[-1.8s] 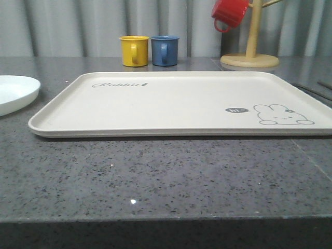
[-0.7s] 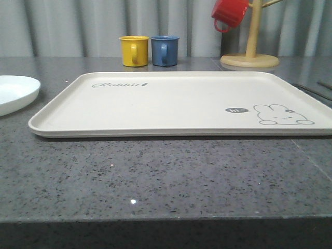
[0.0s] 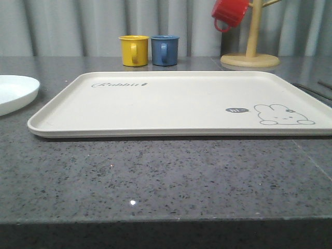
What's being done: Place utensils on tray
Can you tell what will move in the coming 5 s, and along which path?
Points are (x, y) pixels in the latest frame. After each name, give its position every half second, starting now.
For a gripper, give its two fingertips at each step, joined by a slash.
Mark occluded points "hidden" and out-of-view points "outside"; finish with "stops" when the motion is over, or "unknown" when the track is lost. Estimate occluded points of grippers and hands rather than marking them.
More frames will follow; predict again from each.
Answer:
white plate: (15, 94) (15, 94) (15, 94) (15, 94) (15, 94) (15, 94) (15, 94) (23, 42) (72, 44) (120, 77) (123, 96)
robot's left gripper: outside outside outside outside outside outside/(12, 89) (1, 103)/(13, 109) (17, 65)/(18, 66) (126, 13)/(126, 14) (152, 87)/(152, 88) (152, 92)/(162, 102)

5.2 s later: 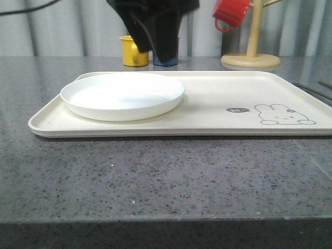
metal fork: (314, 92) (314, 92) (314, 92) (314, 92) (314, 92) (314, 92) (314, 92) (314, 92) (316, 93) (302, 85) (283, 75)
robot's left gripper: (154, 46)/(167, 55) outside outside outside outside outside outside outside stops
robot's right gripper: outside outside outside outside outside outside outside outside (322, 90)/outside (324, 99)/(331, 99) outside

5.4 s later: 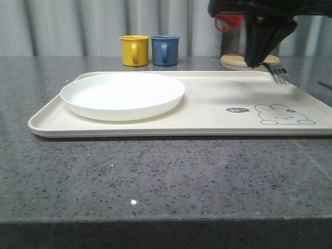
metal fork: (267, 67) (232, 88) (211, 101) stops
pair of metal chopsticks: (326, 85) (326, 85) (326, 85) (326, 85) (326, 85) (326, 85) (326, 85) (327, 83) (326, 38) (282, 76) (257, 99)
robot's right gripper: (252, 60)/(257, 60) (209, 91)/(213, 91) (203, 93)/(212, 93) (218, 57)/(242, 58) (321, 60)/outside outside outside outside outside (274, 66)/(284, 66) (249, 98)/(259, 98)

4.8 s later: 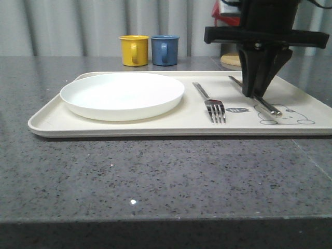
pair of metal chopsticks: (257, 98) (257, 101) (257, 105) stops
metal spoon: hidden hidden hidden hidden hidden hidden hidden (310, 57) (297, 84) (299, 106) (297, 106)
robot's right gripper: (250, 90)/(260, 91) (247, 97)/(260, 98) (284, 59)/(306, 59) outside outside outside outside (299, 50)/(303, 51) (286, 71)/(290, 72) (290, 98)/(295, 98) (283, 90)/(303, 91)

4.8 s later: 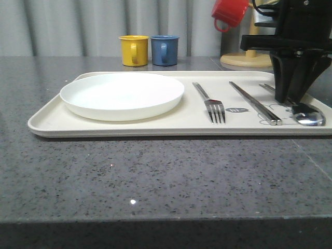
robot's right gripper: (283, 98)/(299, 99) (302, 40)/(324, 41) outside outside outside outside outside outside outside outside outside

